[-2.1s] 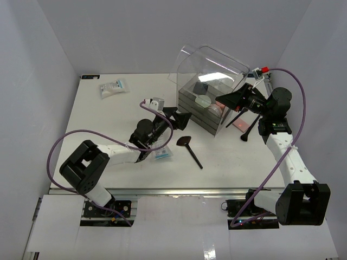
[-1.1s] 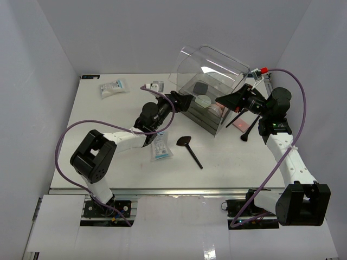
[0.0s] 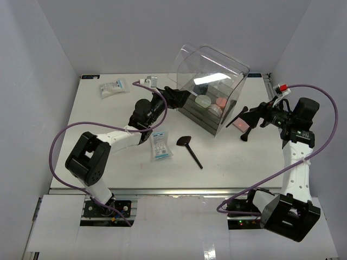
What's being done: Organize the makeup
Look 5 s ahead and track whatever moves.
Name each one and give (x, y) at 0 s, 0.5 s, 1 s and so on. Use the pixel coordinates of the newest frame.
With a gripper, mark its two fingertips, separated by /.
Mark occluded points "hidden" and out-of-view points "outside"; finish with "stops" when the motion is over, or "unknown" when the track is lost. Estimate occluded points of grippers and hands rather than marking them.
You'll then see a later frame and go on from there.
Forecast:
clear acrylic makeup organizer: (210, 90) (210, 90) (210, 89) (209, 88) (208, 87) (207, 87) (207, 87) (207, 86) (206, 85) stops
pink rectangular palette: (241, 125) (241, 125) (241, 125) (241, 125) (241, 125) (240, 124) (240, 128) (234, 130) (215, 117) (196, 103) (197, 91)
robot's left gripper: (179, 90)/(190, 90) (179, 90)/(190, 91) (179, 90)/(190, 91) (179, 89)/(190, 89) (178, 88)/(189, 88) (177, 87)/(188, 88) (176, 84)/(187, 84) (176, 83)/(187, 82) (176, 78)/(187, 78) (177, 73)/(188, 72) (177, 72)/(188, 72)
robot's right gripper: (239, 114)/(249, 110) (245, 127)/(256, 120) (240, 129)/(248, 120) (240, 130)/(249, 121) (238, 131)/(246, 122) (240, 128)/(245, 123) (244, 129)/(249, 122) (231, 144)/(234, 133) (200, 145)/(200, 134) (193, 111)/(194, 101) (202, 93)/(205, 84)

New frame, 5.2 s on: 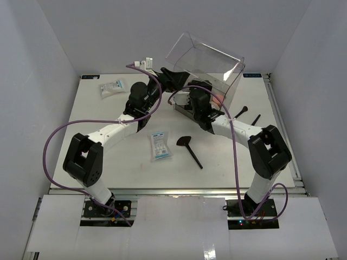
robot's left gripper: (177, 72)/(188, 72) (177, 72)/(188, 72) (177, 73)/(188, 72) (177, 73)/(188, 72) (177, 72)/(188, 72) (176, 73)/(188, 72) (166, 105)/(178, 102) (174, 121)/(183, 118) (187, 115)/(193, 111) (194, 110)/(195, 108) (191, 113)/(192, 113)
robot's right gripper: (203, 96)/(206, 82) (198, 102)/(201, 86) (203, 104)/(204, 101) (210, 105)/(210, 102) (213, 102)/(213, 99) (190, 129)/(190, 125) (205, 153)/(205, 149) (219, 135)/(222, 132) (223, 135)/(225, 131) (225, 135)/(228, 131) (226, 135)/(229, 132)

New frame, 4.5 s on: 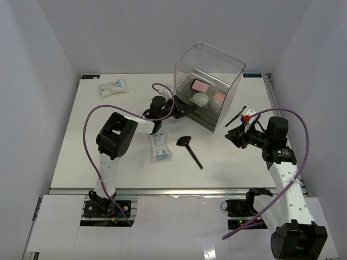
robot's left gripper: (194, 110)/(195, 108) (190, 115)/(191, 114) (179, 127)/(185, 123) (159, 115)/(171, 115) (138, 129)/(153, 132) stops
robot's right gripper: (225, 135)/(228, 131) (226, 135)/(229, 131) (224, 137)/(232, 129) (236, 132)/(247, 127) (250, 123)/(260, 127) (251, 124)/(258, 128) (254, 124)/(256, 125) (255, 121)/(256, 121) (253, 122)/(254, 122) (247, 123)/(257, 128) (249, 122)/(253, 124)

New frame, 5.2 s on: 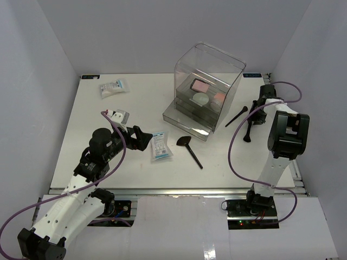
black powder brush: (250, 125) (250, 123) (233, 127) (203, 123) (192, 119) (192, 122) stops
black fan brush: (190, 152) (190, 152) (190, 152) (190, 152) (190, 152) (190, 152) (190, 152) (190, 152) (184, 156) (180, 160) (184, 150)
robot's left gripper: (137, 129)/(152, 134) (137, 129)/(152, 134) (137, 129)/(152, 134) (142, 131)/(156, 137) (158, 144)/(167, 144) (179, 150)/(186, 146) (185, 155)/(193, 150) (188, 156)/(195, 152) (182, 162)/(187, 159) (176, 163)/(179, 163) (185, 159)/(187, 158)
robot's right gripper: (249, 122)/(253, 124) (248, 123)/(250, 123) (236, 118)/(238, 117) (188, 116)/(189, 114) (185, 117)/(191, 107) (213, 128)/(219, 117) (219, 130)/(225, 119) stops

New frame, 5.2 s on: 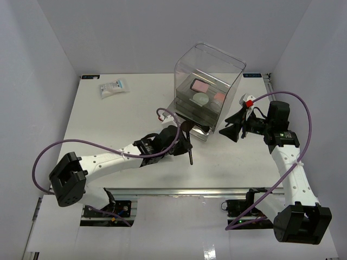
black fan brush: (188, 141) (189, 121) (191, 114) stops
slim black makeup brush: (237, 116) (237, 116) (237, 116) (237, 116) (237, 116) (237, 116) (237, 116) (241, 117) (244, 123) (247, 121) (215, 119)
robot's left gripper: (188, 146)/(191, 145) (180, 115)/(182, 113) (189, 117)/(195, 108) (177, 114)/(189, 105) (140, 120)/(157, 127) (137, 122)/(155, 130) (136, 122)/(154, 130) stops
robot's right gripper: (219, 130)/(225, 120) (220, 129)/(227, 119) (222, 129)/(229, 120) (230, 125)/(238, 118) (238, 112)/(250, 115) (237, 111)/(248, 115) (238, 115)/(242, 116) (239, 116)/(245, 118) (244, 123)/(245, 123) (247, 120)/(248, 120) (209, 124)/(210, 123)

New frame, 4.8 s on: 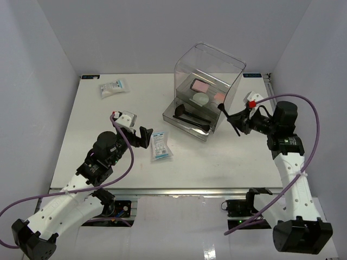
clear acrylic makeup organizer: (206, 92) (206, 92) (206, 92) (206, 92) (208, 89) (209, 87) stops
slim black makeup brush: (229, 119) (194, 119) (195, 119) hidden hidden hidden hidden hidden hidden hidden hidden
robot's left gripper: (134, 121)/(152, 129) (133, 122)/(151, 129) (133, 122)/(151, 128) (132, 121)/(150, 128) (132, 121)/(150, 128) (132, 121)/(150, 128) (154, 125)/(167, 133) (186, 120)/(191, 118) (193, 118)/(196, 115) (194, 115)/(197, 113) (195, 115)/(197, 112)
robot's right gripper: (227, 118)/(228, 117) (187, 119)/(187, 118) (188, 118)/(192, 111) (176, 132)/(176, 132) (182, 127)/(184, 123) (189, 119)/(194, 109) (188, 125)/(190, 117) (224, 123)/(226, 119) stops

